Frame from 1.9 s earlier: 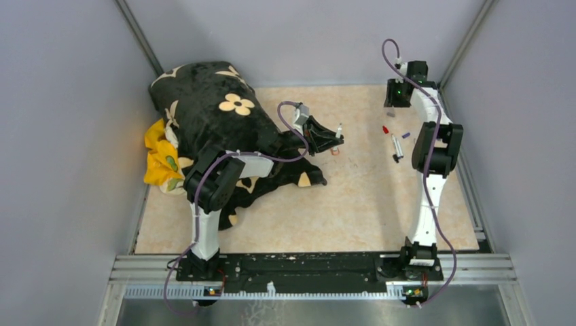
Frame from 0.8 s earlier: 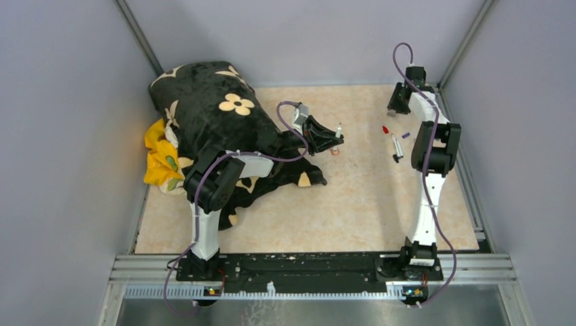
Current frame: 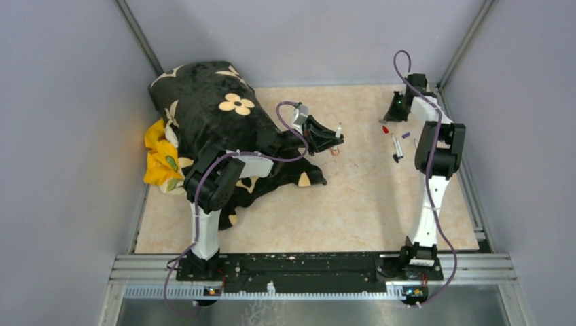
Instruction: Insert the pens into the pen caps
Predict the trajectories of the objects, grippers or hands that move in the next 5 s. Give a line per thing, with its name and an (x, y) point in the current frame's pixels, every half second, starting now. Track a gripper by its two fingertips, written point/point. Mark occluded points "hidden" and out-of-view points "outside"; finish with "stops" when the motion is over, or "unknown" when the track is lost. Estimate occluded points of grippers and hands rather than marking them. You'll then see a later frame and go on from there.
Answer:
white marker pen: (339, 131) (338, 131) (336, 133) (331, 134) (325, 133) (325, 133) (325, 133) (325, 133) (316, 143) (315, 176) (316, 201)
grey pen cap: (383, 121) (369, 138) (364, 145) (364, 145) (364, 145) (364, 145) (364, 145) (363, 145) (360, 155) (357, 160) (352, 168)
robot's left gripper: (342, 137)/(343, 139) (342, 138)/(342, 140) (340, 138)/(341, 141) (336, 138)/(337, 141) (330, 137)/(330, 139) (329, 137)/(330, 139) (329, 137)/(330, 139) (329, 137)/(330, 139) (323, 146)/(324, 148) (319, 182)/(319, 184) (322, 208)/(322, 209)
robot's right gripper: (383, 120)/(385, 121) (367, 138)/(369, 139) (366, 125)/(375, 122) (367, 137)/(369, 123) (361, 145)/(363, 134) (362, 148)/(366, 138) (363, 148)/(365, 143) (362, 146)/(363, 145) (362, 156)/(362, 156) (365, 153)/(365, 152) (354, 171)/(354, 170)

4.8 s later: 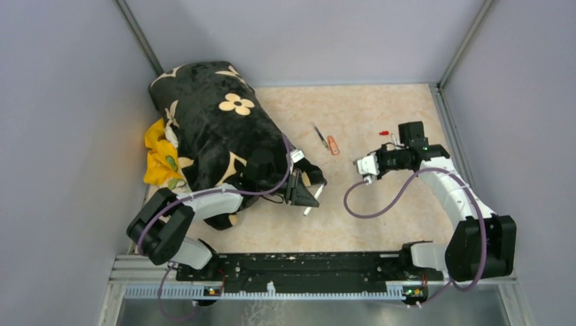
white marker pen: (314, 199) (320, 206) (323, 210) (324, 209) (324, 209) (326, 211) (329, 212) hidden (334, 190) stops
grey pen cap: (356, 163) (345, 179) (339, 190) (337, 192) (335, 195) (334, 199) (336, 202) hidden (341, 179) stops
robot's left gripper: (318, 204)/(319, 204) (328, 213)/(329, 214) (327, 214)/(328, 214) (327, 213)/(328, 214) (327, 213)/(328, 214) (329, 213)/(330, 213) (333, 211)/(334, 212) (339, 197)/(340, 199) stops
robot's right gripper: (358, 162)/(358, 161) (344, 183)/(344, 183) (339, 189)/(339, 188) (339, 191)/(338, 190) (337, 193)/(336, 192) (335, 195)/(335, 195) (340, 195)/(340, 195) (343, 191)/(335, 184) (353, 175)/(352, 150) (341, 179)/(343, 157) (342, 189)/(340, 168)

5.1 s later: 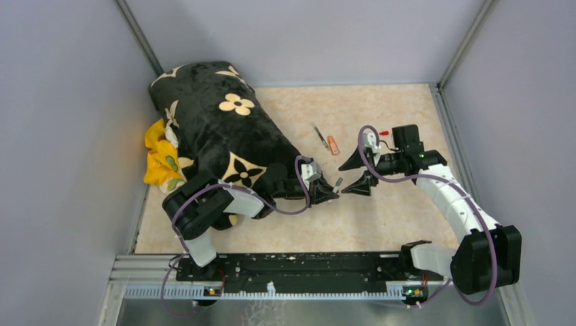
white marker pen: (334, 191) (335, 191) (335, 191) (334, 191) (325, 191) (320, 185) (316, 180) (311, 182) (310, 171) hidden hidden
grey pen cap: (338, 182) (339, 182) (339, 182) (338, 183) (329, 183) (322, 177) (317, 171) (313, 170) (310, 161) (308, 155) (310, 153)
robot's left gripper: (339, 193)/(339, 195) (339, 193)/(340, 195) (340, 193)/(340, 195) (340, 193)/(340, 196) (335, 194)/(336, 196) (321, 182)/(322, 184) (316, 174)/(317, 176) (315, 183)/(315, 185) (320, 168)/(321, 170) (311, 164)/(311, 166) (313, 166)/(313, 169)
robot's right gripper: (340, 190)/(338, 170) (337, 191)/(335, 178) (337, 190)/(335, 180) (336, 186)/(335, 181) (331, 184)/(331, 183) (319, 174)/(319, 173) (310, 169)/(310, 167) (309, 175)/(309, 174) (307, 167)/(307, 166) (306, 160)/(306, 158) (309, 163)/(309, 162)

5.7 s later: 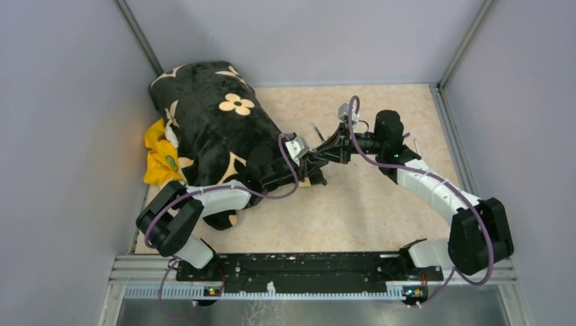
white marker pen: hidden (321, 164) (325, 167) (328, 163) (332, 161) (332, 161) (333, 168) (334, 170) (334, 169) (331, 166) (330, 165)
grey pen cap: (313, 151) (319, 155) (320, 156) (321, 150) (325, 150) (325, 150) (325, 156) (325, 157) (324, 157) stops
robot's left gripper: (325, 155)/(326, 158) (328, 171)/(328, 173) (326, 167)/(327, 168) (331, 163)/(332, 165) (336, 162)/(336, 164) (333, 159)/(336, 168) (327, 152)/(332, 168) (335, 163)/(335, 165) (336, 167)/(336, 167) (332, 160)/(332, 160) (333, 161)/(333, 161)
robot's right gripper: (314, 154)/(315, 153) (325, 171)/(325, 166) (329, 186)/(327, 170) (327, 190)/(326, 175) (322, 183)/(321, 181) (322, 183)/(322, 181) (325, 190)/(324, 189) (325, 192)/(325, 190) (325, 189)/(322, 181) (323, 184)/(321, 178) (322, 181)/(321, 179)

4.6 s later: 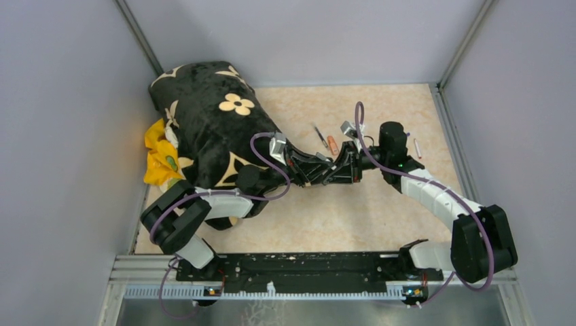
robot's left gripper: (333, 160)/(333, 160) (333, 162)/(333, 162) (333, 161)/(335, 166) (322, 158)/(328, 179) (319, 144)/(329, 160) (328, 153)/(332, 158) (332, 157)/(332, 158) (333, 154)/(334, 155) (338, 154)/(339, 155) (345, 150)/(346, 151) (347, 156)/(348, 157)
robot's right gripper: (322, 181)/(321, 179) (322, 182)/(321, 180) (323, 183)/(322, 182) (323, 186)/(323, 184) (324, 187)/(323, 186) (324, 187)/(323, 186) (324, 188)/(323, 186) (325, 182)/(325, 180) (328, 182)/(327, 181) (329, 179)/(329, 178) (335, 179)/(334, 178)

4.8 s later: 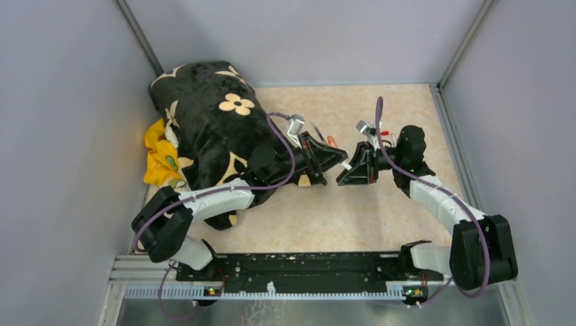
white marker pen: (345, 164) (336, 166) (335, 164) (342, 145) (345, 139) (343, 143) (341, 152) stops
grey pen cap: hidden hidden (326, 158) (336, 138) (342, 131) (339, 134) (336, 141) stops
robot's left gripper: (348, 157)/(349, 159) (338, 156)/(339, 157) (318, 159)/(327, 170) (284, 175)/(300, 188) (269, 177)/(289, 188) stops
robot's right gripper: (336, 180)/(336, 179) (328, 182)/(327, 180) (328, 177)/(328, 175) (338, 157)/(340, 155) (343, 151)/(345, 150) (339, 152)/(344, 151) (340, 151)/(346, 149) (359, 139)/(365, 136) (386, 138)/(394, 136) (392, 148)/(397, 147) (395, 151)/(398, 150)

